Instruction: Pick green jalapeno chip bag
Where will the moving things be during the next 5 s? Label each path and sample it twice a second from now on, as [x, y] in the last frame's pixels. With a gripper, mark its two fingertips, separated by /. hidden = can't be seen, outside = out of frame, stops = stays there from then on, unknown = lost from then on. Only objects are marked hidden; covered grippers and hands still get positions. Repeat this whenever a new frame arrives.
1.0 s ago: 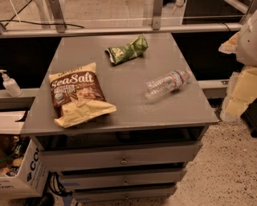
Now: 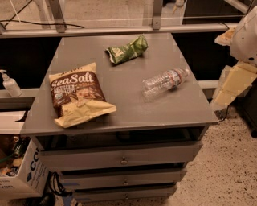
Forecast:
robot gripper: [215, 108]/[216, 41] [196, 91]/[201, 33] [179, 77]/[187, 27] [168, 69]/[177, 24] [164, 68]/[176, 25] [157, 66]/[172, 26] [146, 63]/[164, 26] [137, 63]/[155, 29] [131, 64]/[146, 33] [129, 60]/[140, 38] [131, 55]/[137, 43]

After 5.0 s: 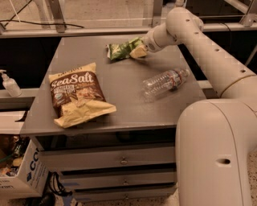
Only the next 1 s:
green jalapeno chip bag: [126, 49] [129, 45] [127, 37]
robot gripper: [131, 55]/[137, 43] [136, 48]/[139, 40] [136, 39]/[139, 33]

